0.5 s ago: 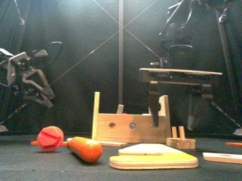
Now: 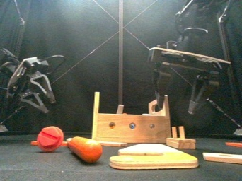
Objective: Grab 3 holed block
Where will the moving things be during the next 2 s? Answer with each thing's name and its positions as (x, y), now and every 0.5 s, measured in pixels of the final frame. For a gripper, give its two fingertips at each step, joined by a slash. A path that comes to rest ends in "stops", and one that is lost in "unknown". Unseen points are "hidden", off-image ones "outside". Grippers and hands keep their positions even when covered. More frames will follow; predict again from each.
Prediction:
left gripper: (47, 113)/(54, 102) (29, 120)/(46, 111) (34, 135)/(58, 129) (42, 140)/(68, 136) (46, 141)/(67, 138)
right gripper: (160, 110)/(191, 113) (177, 120)/(204, 121) (182, 121)/(206, 121) stops

